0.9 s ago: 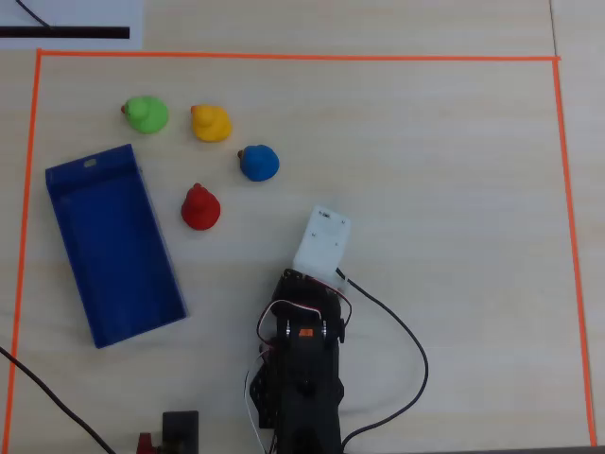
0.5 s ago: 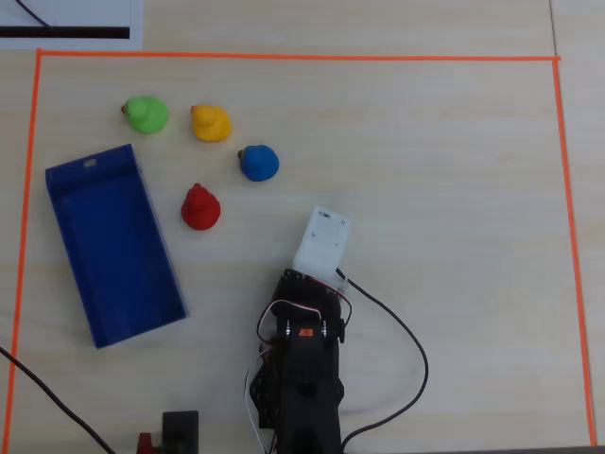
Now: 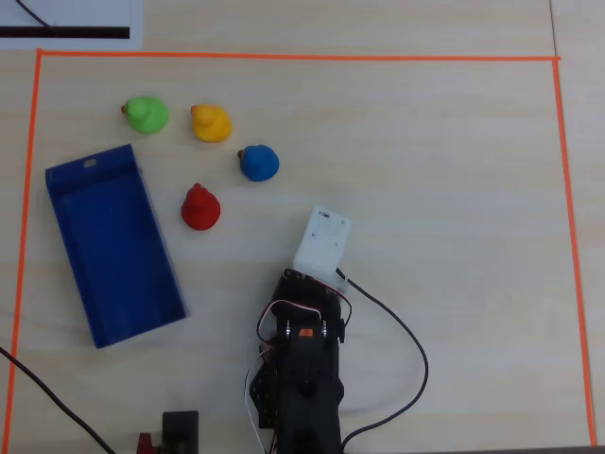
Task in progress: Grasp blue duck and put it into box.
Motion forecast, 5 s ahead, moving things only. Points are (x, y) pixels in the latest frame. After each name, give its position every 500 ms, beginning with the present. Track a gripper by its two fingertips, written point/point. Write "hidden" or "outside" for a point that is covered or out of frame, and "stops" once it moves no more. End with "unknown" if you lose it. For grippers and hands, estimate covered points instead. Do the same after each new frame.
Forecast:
gripper: (303, 280)/(301, 279) (303, 280)/(301, 279) (303, 280)/(301, 279) (303, 280)/(301, 279) (317, 276)/(297, 265) (297, 207)/(256, 184) (263, 183)/(221, 161) (266, 172)/(226, 150) (266, 171)/(227, 149) (266, 164)/(234, 145) (265, 163)/(259, 160)

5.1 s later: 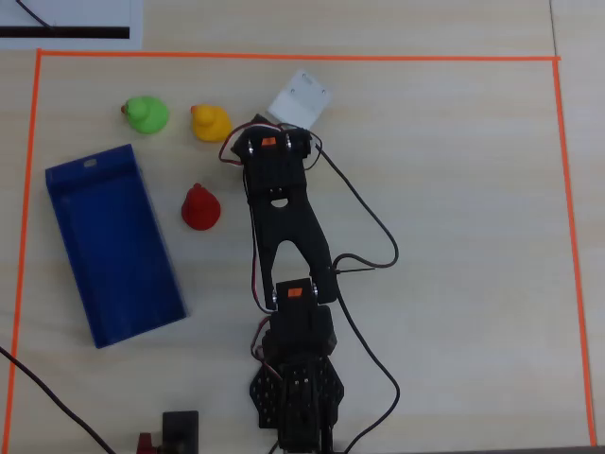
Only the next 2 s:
blue rubber duck: hidden hidden (118, 246) (126, 267) (134, 288)
gripper: (265, 154)/(260, 150) (126, 208)/(118, 206) (113, 231)/(84, 227) (206, 126)/(197, 123) (289, 187)/(289, 187)

